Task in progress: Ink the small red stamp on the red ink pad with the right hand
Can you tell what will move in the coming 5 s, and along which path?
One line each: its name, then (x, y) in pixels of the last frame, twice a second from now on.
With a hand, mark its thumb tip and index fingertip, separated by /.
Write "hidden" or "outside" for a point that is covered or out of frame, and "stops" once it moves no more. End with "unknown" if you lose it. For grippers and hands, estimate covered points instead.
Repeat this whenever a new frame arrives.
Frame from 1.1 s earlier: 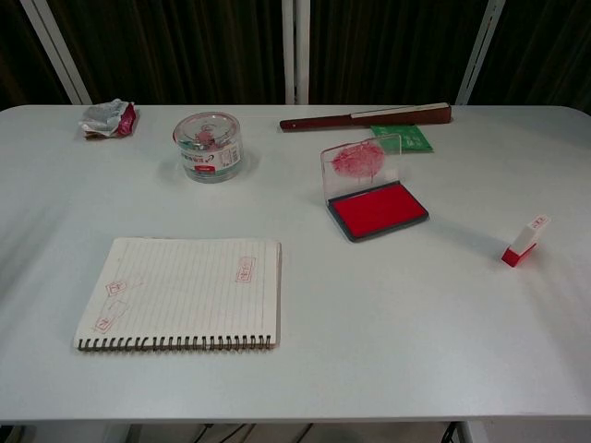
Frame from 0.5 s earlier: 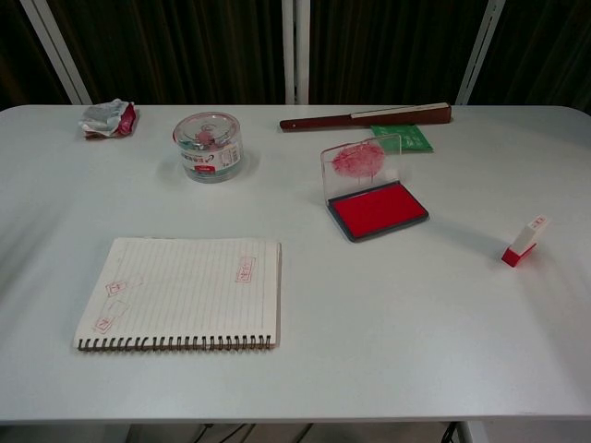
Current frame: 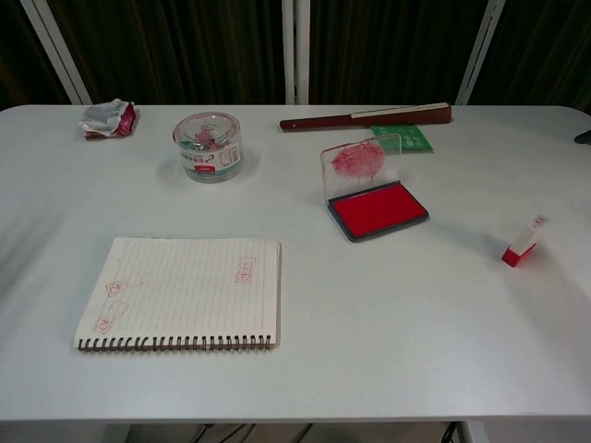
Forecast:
small red and white stamp: (525, 242) (524, 241) (522, 240) (520, 238) (519, 230) (498, 205) (444, 183) (406, 190) (404, 196) (401, 193) (452, 189)
right robot hand: (589, 203)/(574, 140) (561, 239)/(515, 190) (531, 236)/(517, 215) (527, 240)/(521, 223) (525, 235)/(522, 220) (505, 209)/(504, 192) (448, 184)/(446, 166) (408, 189)/(404, 172) (405, 196)/(399, 180) (402, 192)/(397, 176) (457, 189)/(450, 171)

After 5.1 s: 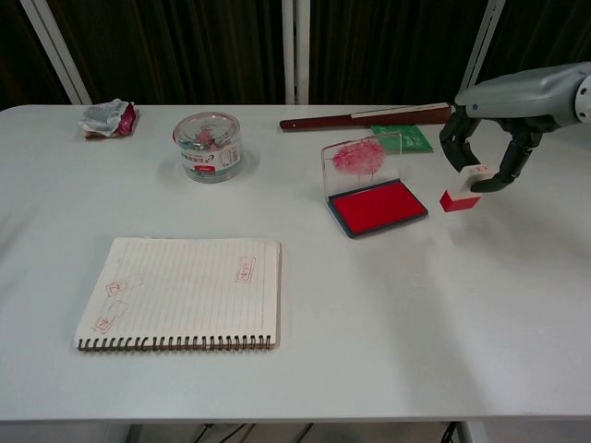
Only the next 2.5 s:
small red and white stamp: (465, 188) (496, 228) (496, 240) (498, 244) stops
right robot hand: (471, 188)/(464, 171) (502, 228)/(493, 211) (501, 240)/(492, 224) (503, 244)/(493, 230) (510, 237)/(464, 208) (575, 158)/(525, 115)

